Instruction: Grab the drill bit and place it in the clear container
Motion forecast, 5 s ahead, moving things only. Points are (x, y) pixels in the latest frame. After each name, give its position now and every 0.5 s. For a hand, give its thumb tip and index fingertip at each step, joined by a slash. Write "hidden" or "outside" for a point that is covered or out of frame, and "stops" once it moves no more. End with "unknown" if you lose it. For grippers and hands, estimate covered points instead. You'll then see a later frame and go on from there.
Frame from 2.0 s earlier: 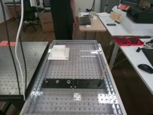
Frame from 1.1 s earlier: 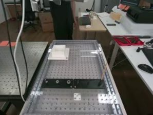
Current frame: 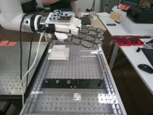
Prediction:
five-fingered robot hand: (76, 43)/(93, 47) (75, 65)/(90, 72) (73, 74)/(88, 83) (75, 80)/(89, 90) (79, 84)/(91, 97) (82, 86)/(93, 103) (83, 86)/(93, 103) (84, 85)/(93, 102) (85, 85)/(93, 103) stops
human hand in black glove on the left: outside (74, 7)/(78, 7) (74, 8)/(78, 8) (75, 11)/(80, 11) (76, 14)/(81, 14) (76, 17)/(81, 17) stops

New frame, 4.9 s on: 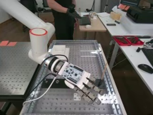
five-fingered robot hand: (85, 85)/(92, 103) (86, 84)/(93, 103) (86, 84)/(94, 103) (87, 84)/(94, 104) (87, 84)/(94, 103) (87, 84)/(94, 103) (88, 84)/(95, 103) (89, 82)/(98, 99) (88, 73)/(101, 87) (88, 42)/(103, 46) (85, 31)/(103, 28)
human hand in black glove on the left: (76, 17)/(81, 18) (77, 17)/(81, 18) (77, 17)/(82, 18) (77, 17)/(82, 18) (77, 17)/(82, 18) (77, 17)/(82, 18) (77, 17)/(82, 18) (78, 15)/(82, 15) (77, 6)/(82, 6) outside outside

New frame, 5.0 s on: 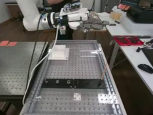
thin metal drill bit: (86, 33) (87, 35) (88, 38) (89, 45) (90, 49) (91, 51) (91, 52) stops
five-fingered robot hand: (85, 31)/(103, 28) (86, 33)/(103, 30) (87, 36)/(103, 35) (89, 42)/(103, 43) (89, 46)/(101, 48) (90, 49)/(101, 51) (90, 49)/(101, 51) (89, 49)/(101, 51) (89, 45)/(102, 47) (84, 35)/(100, 36) (77, 24)/(94, 23)
human hand in black glove on the left: outside outside (77, 3)/(82, 2) (78, 6)/(82, 5) (78, 8)/(82, 8) (78, 9)/(83, 9) (78, 9)/(83, 9) (78, 9)/(83, 9) (77, 4)/(82, 3) outside outside

